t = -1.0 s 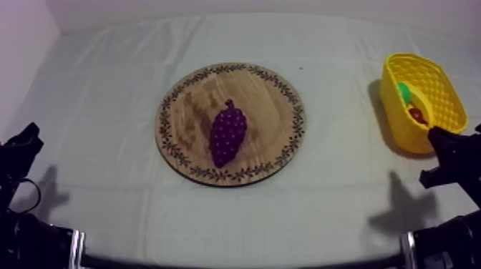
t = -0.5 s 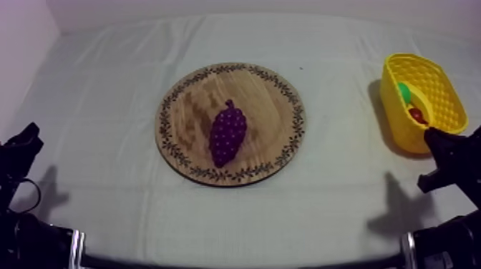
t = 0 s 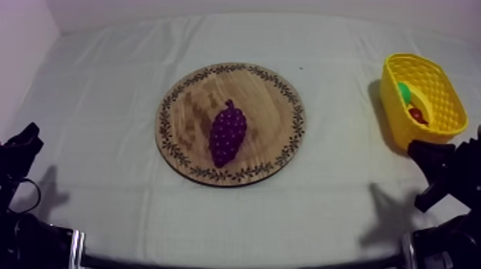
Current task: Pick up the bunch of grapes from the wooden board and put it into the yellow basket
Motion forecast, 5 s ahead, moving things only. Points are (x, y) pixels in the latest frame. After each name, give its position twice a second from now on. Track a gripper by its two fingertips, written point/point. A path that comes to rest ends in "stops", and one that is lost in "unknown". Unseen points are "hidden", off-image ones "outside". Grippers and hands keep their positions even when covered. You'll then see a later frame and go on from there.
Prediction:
purple bunch of grapes: (228, 134) (228, 134) (228, 134) (228, 134) (228, 134) (228, 134) (228, 134) (228, 134) (228, 134) (227, 136) (230, 115)
robot's right gripper: (416, 148)/(416, 147) (410, 130)/(411, 130) (372, 84)/(372, 84) (301, 78)/(301, 78) (252, 84)/(253, 84) (224, 85)/(266, 79) (220, 94)/(274, 86) (214, 125)/(263, 114) (210, 134)/(256, 123) (217, 133)/(252, 124) (215, 112)/(253, 103)

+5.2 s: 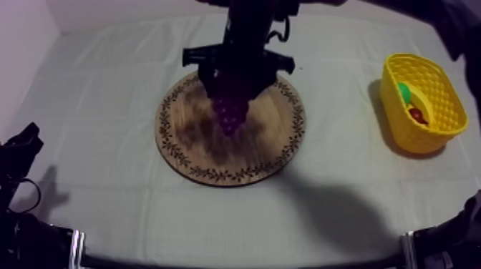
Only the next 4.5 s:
purple bunch of grapes: (232, 101) (260, 70) (341, 58) (411, 60) (438, 77) (429, 99) (423, 117) stops
robot's right gripper: (218, 94)/(258, 84) (244, 63)/(284, 52) (326, 52)/(360, 43) (397, 53)/(428, 49) (420, 67)/(450, 66) (407, 90)/(442, 85) (413, 77)/(449, 75) (441, 75)/(460, 75) (442, 90)/(447, 90) (424, 135)/(425, 135)

